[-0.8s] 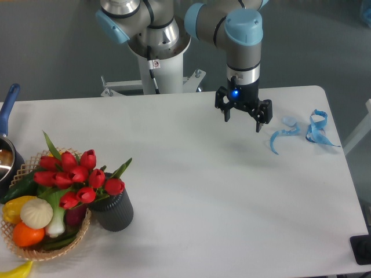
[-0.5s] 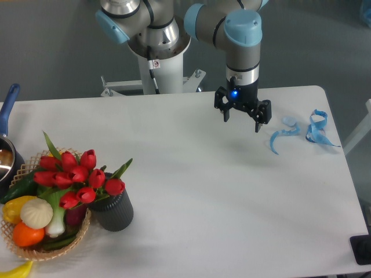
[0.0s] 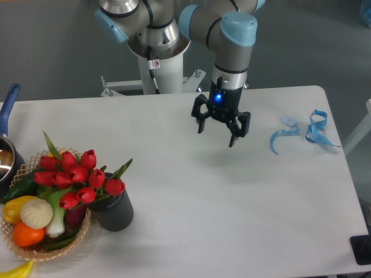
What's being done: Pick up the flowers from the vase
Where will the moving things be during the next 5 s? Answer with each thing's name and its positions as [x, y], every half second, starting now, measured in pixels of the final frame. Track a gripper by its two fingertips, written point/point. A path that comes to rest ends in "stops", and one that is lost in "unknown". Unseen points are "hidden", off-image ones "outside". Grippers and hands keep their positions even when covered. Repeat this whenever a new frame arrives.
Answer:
red tulip bouquet: [81, 178] [81, 178] [81, 178] [81, 178] [81, 177] [81, 175] [83, 168] [89, 157] [102, 143] [115, 130] [146, 132]
gripper: [228, 144]/[199, 132] [191, 157]/[162, 137] [147, 171]/[123, 143] [114, 192]/[95, 161] [99, 201]/[83, 169] [83, 193]/[80, 187] [83, 189]/[83, 188] [85, 180]/[84, 178] [87, 174]/[85, 173] [99, 159]/[98, 157] [120, 157]/[119, 155]

